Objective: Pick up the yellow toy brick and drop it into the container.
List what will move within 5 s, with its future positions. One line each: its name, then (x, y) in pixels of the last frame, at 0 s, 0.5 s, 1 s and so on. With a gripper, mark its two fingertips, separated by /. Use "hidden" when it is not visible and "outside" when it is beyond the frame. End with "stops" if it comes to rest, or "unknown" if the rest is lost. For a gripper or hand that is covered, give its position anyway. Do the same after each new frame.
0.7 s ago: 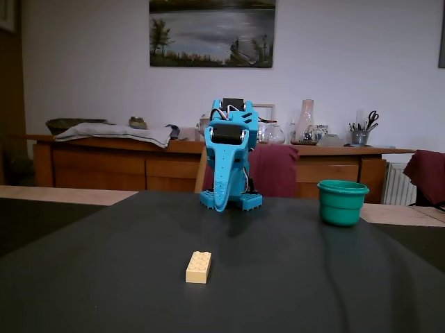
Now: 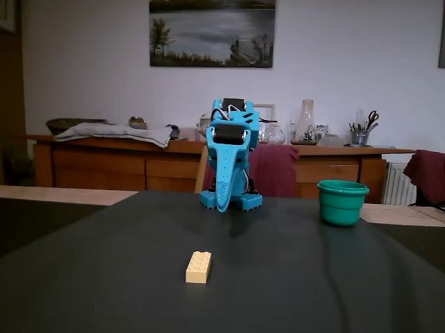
gripper: (222, 205)/(222, 205) (222, 205)/(222, 205) (222, 205)/(222, 205) (230, 166)/(230, 166) (258, 139)/(258, 139) (232, 175)/(232, 175) (226, 184)/(226, 184) (218, 209)/(218, 209) (216, 224)/(254, 226) (204, 232)/(243, 235) (180, 255)/(220, 259)

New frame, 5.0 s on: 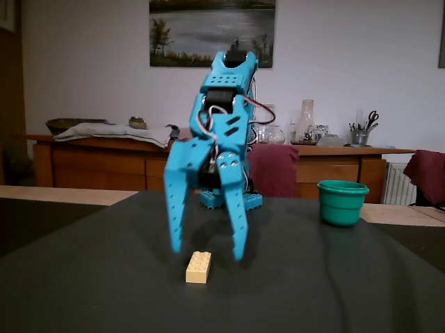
yellow toy brick: (198, 267) (194, 267) (202, 255) (262, 200) (322, 146) hidden hidden hidden hidden hidden hidden
gripper: (180, 255)/(220, 259) (178, 278)/(200, 280) (177, 274)/(186, 275) (300, 147)/(310, 144) (330, 138)/(336, 136) (339, 142)/(344, 140) (337, 161)/(344, 159) (342, 153)/(342, 153) (246, 64)/(246, 64) (230, 69)/(230, 69) (226, 151)/(226, 151)

